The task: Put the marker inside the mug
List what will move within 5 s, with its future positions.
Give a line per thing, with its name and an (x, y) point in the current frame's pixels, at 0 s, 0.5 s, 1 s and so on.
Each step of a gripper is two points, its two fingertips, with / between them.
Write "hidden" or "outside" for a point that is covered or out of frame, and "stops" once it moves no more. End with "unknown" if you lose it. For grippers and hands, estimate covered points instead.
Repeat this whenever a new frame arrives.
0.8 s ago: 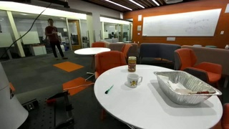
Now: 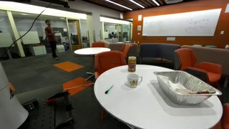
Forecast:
green marker with dark cap: (109, 90) (109, 90) (109, 90) (109, 90) (109, 90) (109, 90) (109, 89) (111, 85) (116, 81) (122, 77) (127, 73)
gripper: outside/(73, 2) (89, 42)/(77, 41) (97, 65)/(84, 64) (107, 81)/(95, 79) (110, 87)/(99, 85) (108, 92)/(99, 89) (108, 93)/(104, 92) (110, 91)/(107, 90) (116, 78)/(113, 78) (124, 73)/(121, 73) (127, 73)/(124, 73)

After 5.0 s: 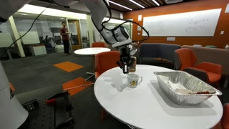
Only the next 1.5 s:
green marker with dark cap: (127, 73) (131, 77) stops
gripper: (127, 73)/(124, 73) (132, 74)/(127, 75) (143, 63)/(133, 64) (146, 50)/(134, 50)

